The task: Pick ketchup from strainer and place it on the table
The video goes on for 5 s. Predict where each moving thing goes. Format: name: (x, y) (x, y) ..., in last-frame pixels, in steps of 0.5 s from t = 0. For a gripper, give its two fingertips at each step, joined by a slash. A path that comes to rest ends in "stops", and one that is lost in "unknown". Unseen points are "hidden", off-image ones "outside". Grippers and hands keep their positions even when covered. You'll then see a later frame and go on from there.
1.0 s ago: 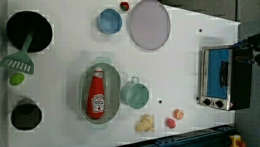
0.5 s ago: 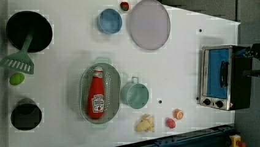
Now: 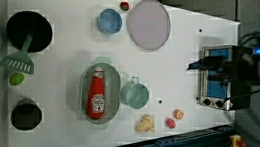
red ketchup bottle: (96, 95) (96, 95) (96, 95) (96, 95) (96, 94) (96, 93) (106, 85) (125, 70) (149, 53) (194, 40) (207, 57)
black robot gripper: (186, 70)/(204, 79) (120, 108)/(138, 111) (107, 108)/(124, 109) (95, 107)/(110, 108) (88, 106)/(102, 106) (88, 103)/(102, 103) (97, 94)/(112, 95) (116, 80)/(131, 82) (139, 63)/(154, 66) (186, 46)/(198, 50) (201, 59)/(213, 64)

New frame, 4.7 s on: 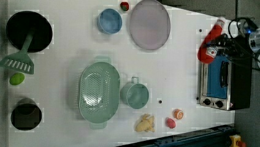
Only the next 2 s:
red ketchup bottle: (211, 43) (204, 67) (178, 69) (167, 70) (164, 67)
black robot gripper: (204, 45)/(216, 50) (198, 68)/(209, 74) (174, 72)/(185, 78) (171, 67)/(183, 73) (214, 37)/(227, 48)

